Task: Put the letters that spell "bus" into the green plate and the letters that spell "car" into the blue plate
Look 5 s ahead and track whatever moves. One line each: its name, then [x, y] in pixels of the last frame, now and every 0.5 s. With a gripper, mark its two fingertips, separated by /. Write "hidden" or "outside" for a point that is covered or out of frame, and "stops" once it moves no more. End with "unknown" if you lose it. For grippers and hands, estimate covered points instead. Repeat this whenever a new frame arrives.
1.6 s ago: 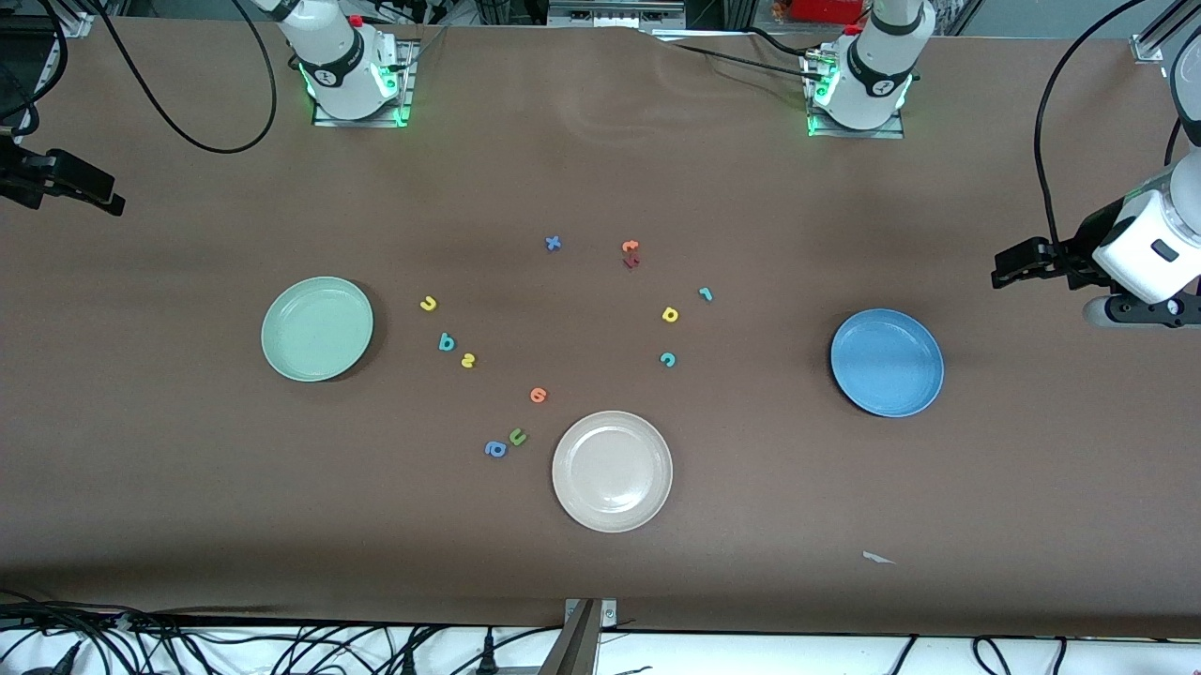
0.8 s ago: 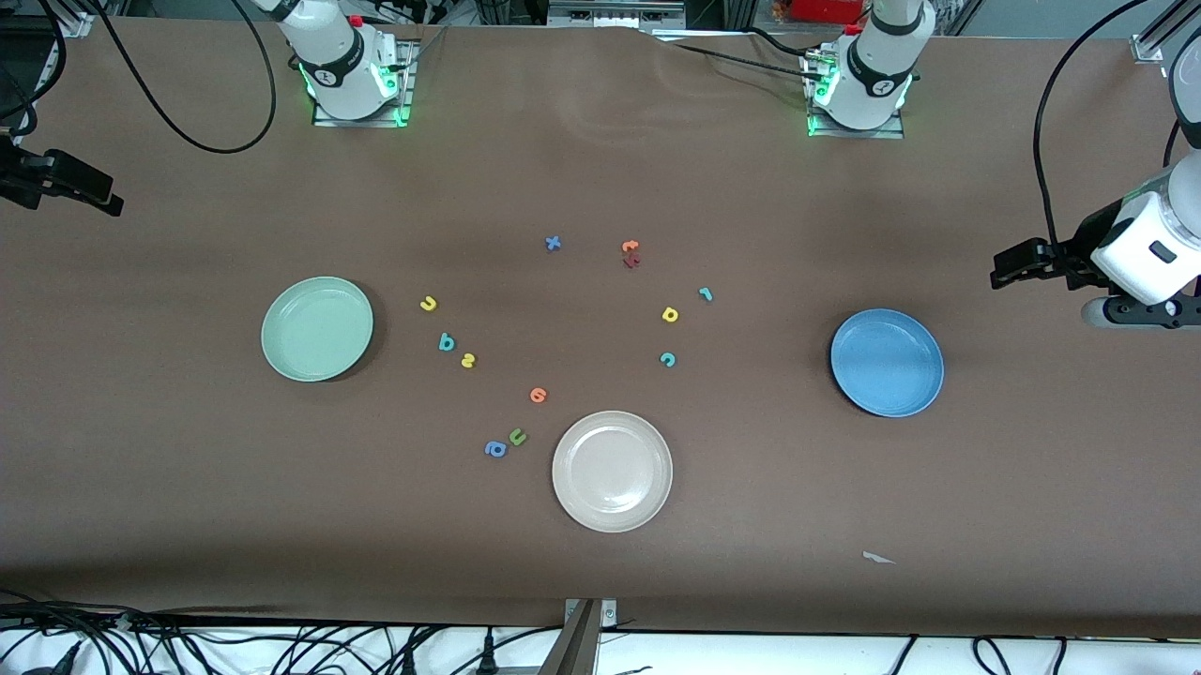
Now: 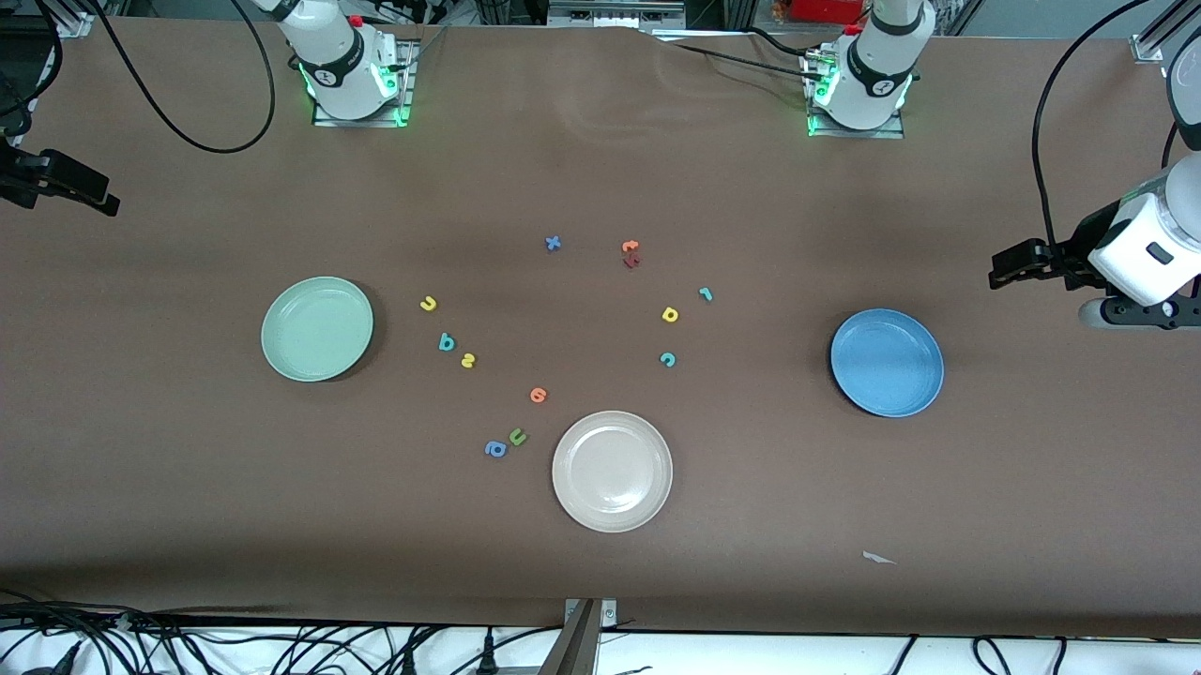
robot's left gripper: [992, 279]/[1062, 279] [990, 280]/[1059, 280] [987, 281]/[1056, 281] [956, 283]/[1024, 285] [853, 287]/[916, 289] [744, 298]/[802, 296] [683, 318]/[736, 311] [652, 338]/[701, 329] [645, 349]/[690, 344] [646, 351]/[683, 347] [650, 354]/[681, 350]
robot's right gripper: [38, 201]/[113, 209] [46, 204]/[121, 211] [136, 238]/[206, 237] [261, 297]/[325, 291] [391, 336]/[447, 341] [436, 361]/[470, 367] [452, 356]/[485, 362] [461, 362]/[476, 364] [432, 368]/[444, 370] [316, 349]/[329, 350] [306, 329]/[347, 332]

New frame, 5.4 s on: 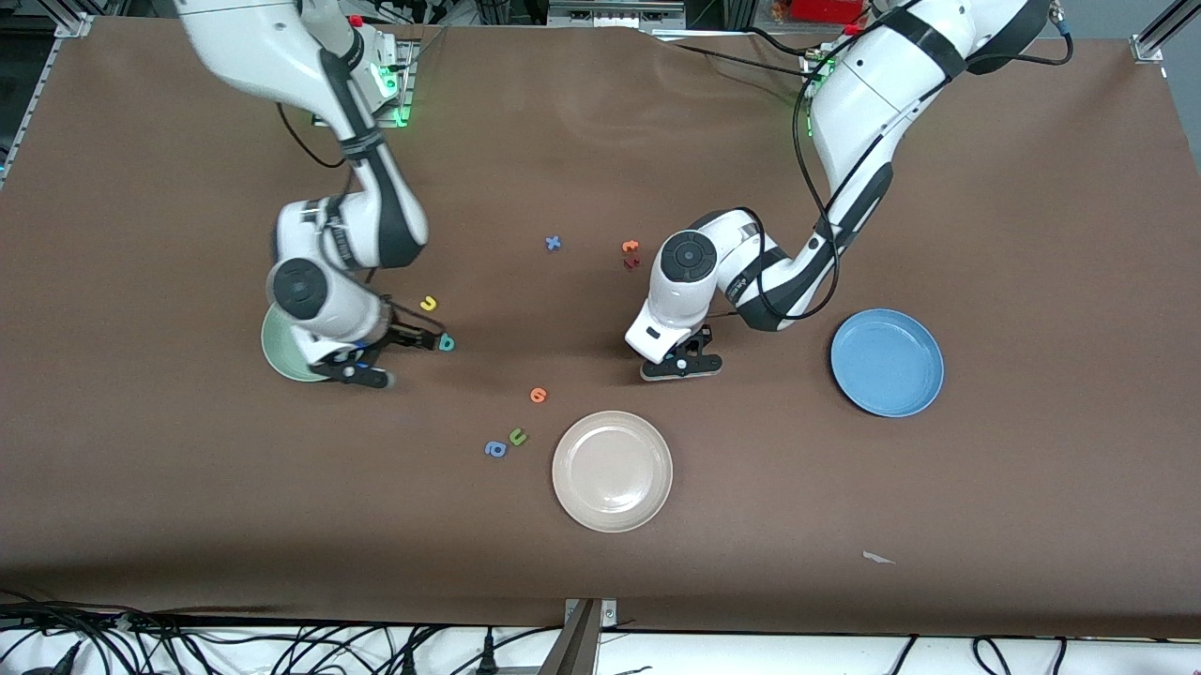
teal letter b: [447, 341] hidden hidden hidden hidden hidden hidden hidden [336, 337] stops
robot's left gripper: [652, 353]/[675, 350] [653, 355]/[671, 353] [654, 356]/[669, 354] [663, 374]/[678, 371] [706, 382]/[721, 379] [805, 390]/[822, 390] [886, 383]/[903, 384] [890, 363]/[913, 364] [840, 351]/[892, 352] [707, 302]/[758, 297] [651, 287]/[699, 285]
robot's right gripper: [377, 333]/[423, 345] [427, 341]/[452, 350] [428, 343]/[450, 351] [437, 344]/[450, 348] [368, 341]/[383, 342] [300, 324]/[333, 323] [335, 315]/[384, 319] [384, 313]/[430, 323] [407, 302]/[447, 316] [418, 303]/[441, 311] [423, 303]/[436, 308]

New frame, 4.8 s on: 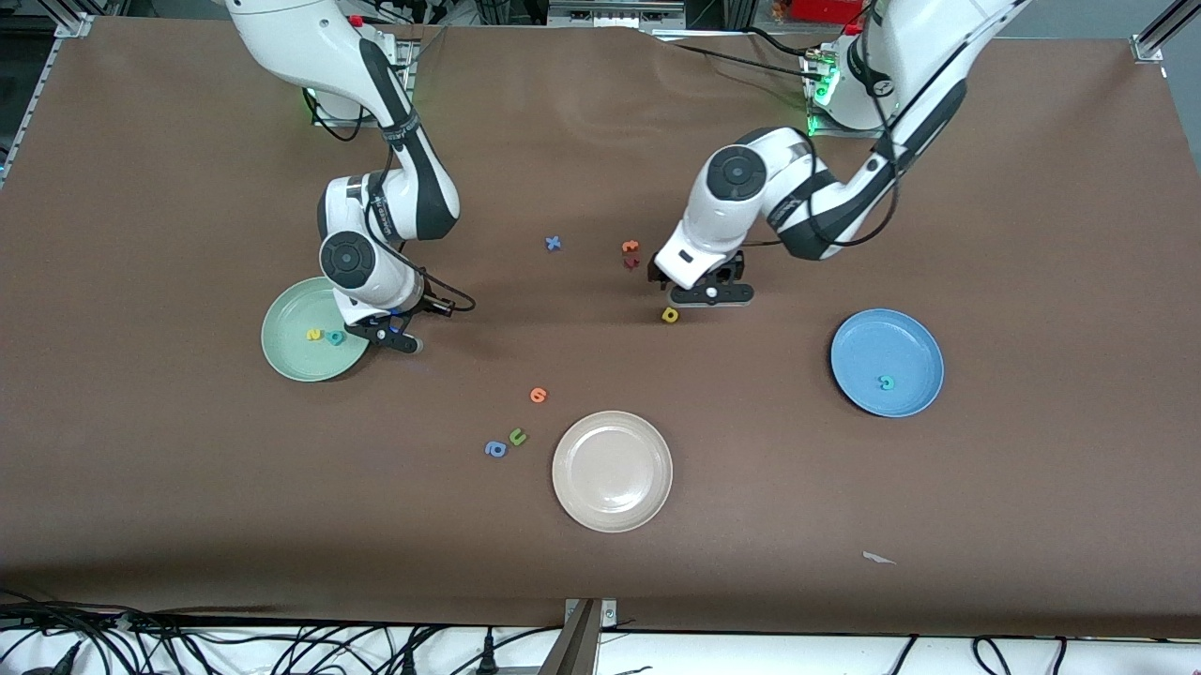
robot's left gripper: [662, 282]/[712, 280] [644, 295]/[691, 294] [647, 300]/[685, 300] [650, 305]/[682, 304] [654, 309]/[681, 309] [655, 310]/[676, 310] [656, 311]/[672, 311] [658, 314]/[674, 313] [692, 343]/[708, 342] [774, 361]/[791, 361] [855, 371]/[873, 374]
robot's right gripper: [422, 304]/[437, 309] [413, 302]/[426, 307] [313, 309]/[338, 314] [301, 312]/[352, 318] [218, 299]/[280, 304] [162, 263]/[232, 266] [146, 247]/[213, 256] [100, 200]/[168, 213] [114, 199]/[182, 212] [121, 197]/[190, 208] [124, 192]/[192, 203]

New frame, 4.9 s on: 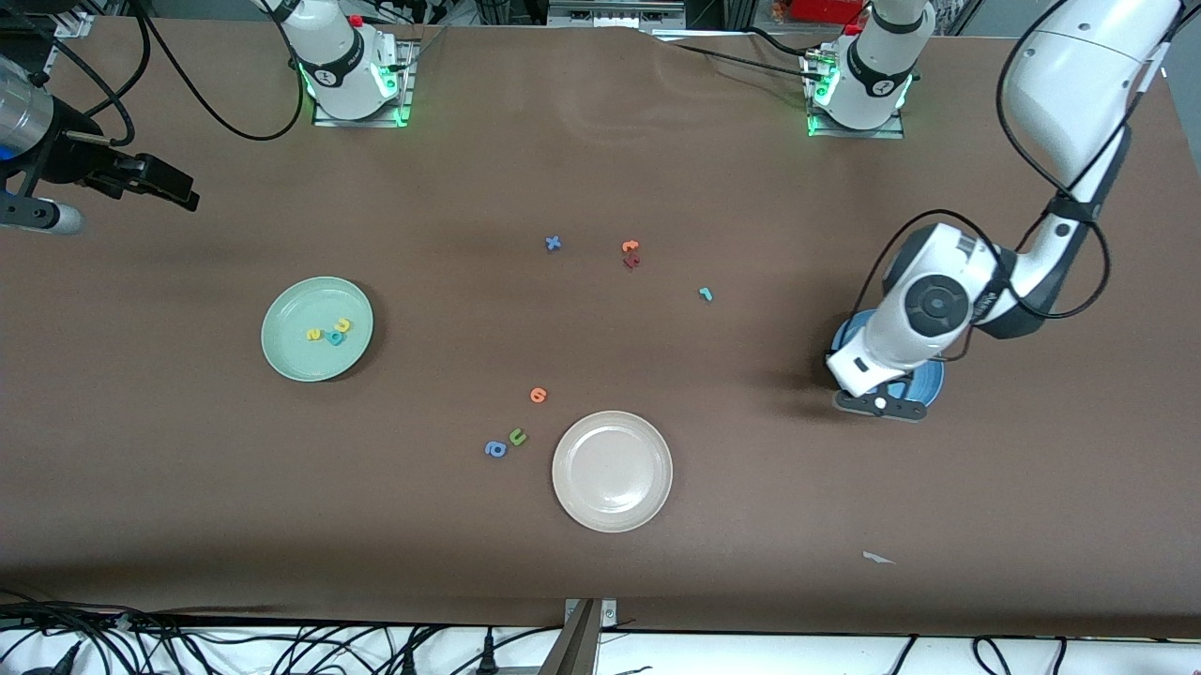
robot's left gripper: [844, 371]/[862, 373] [859, 365]/[897, 376] [783, 339]/[833, 346] [707, 298]/[754, 293] [683, 283]/[728, 272] [683, 282]/[718, 274] [690, 283]/[709, 278] [694, 286]/[710, 282] [697, 286]/[707, 284] [697, 286]/[706, 284] [700, 303]/[709, 300]

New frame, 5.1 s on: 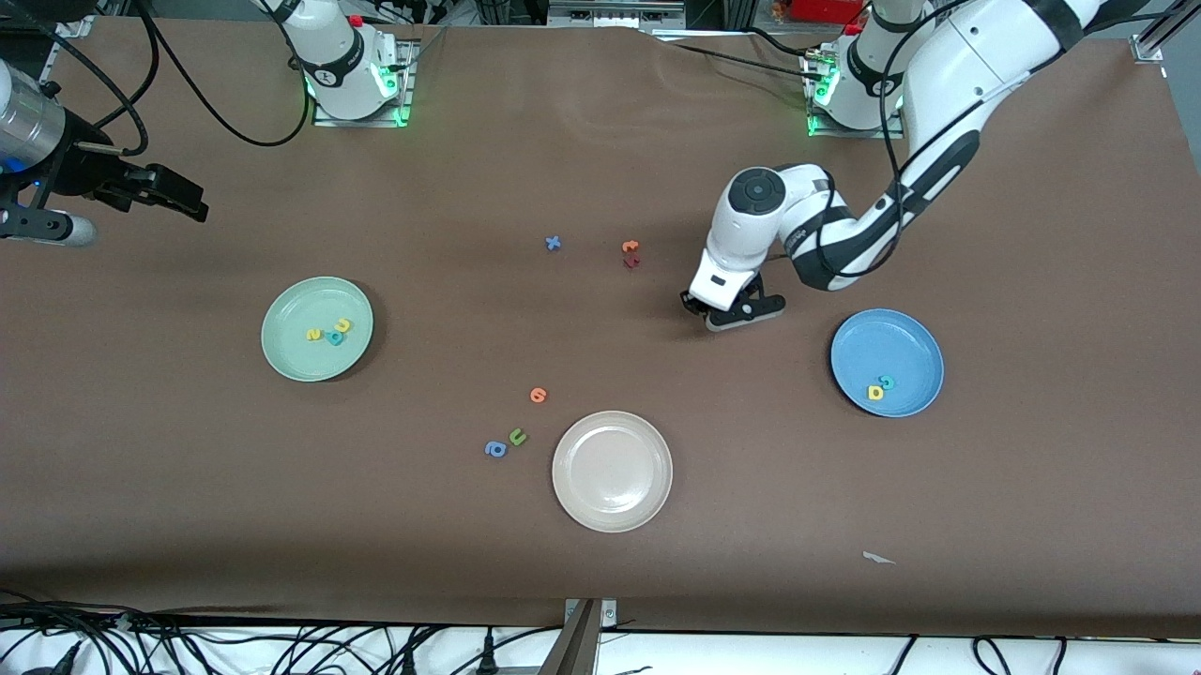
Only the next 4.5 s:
robot's left gripper: [705, 312]/[714, 309] [769, 349]/[779, 348] [836, 364]/[847, 364] [891, 370]/[902, 371] [882, 366]/[922, 370] [874, 365]/[928, 370] [893, 362]/[947, 361] [934, 334]/[996, 332] [963, 293]/[1031, 292] [983, 267]/[1055, 266]

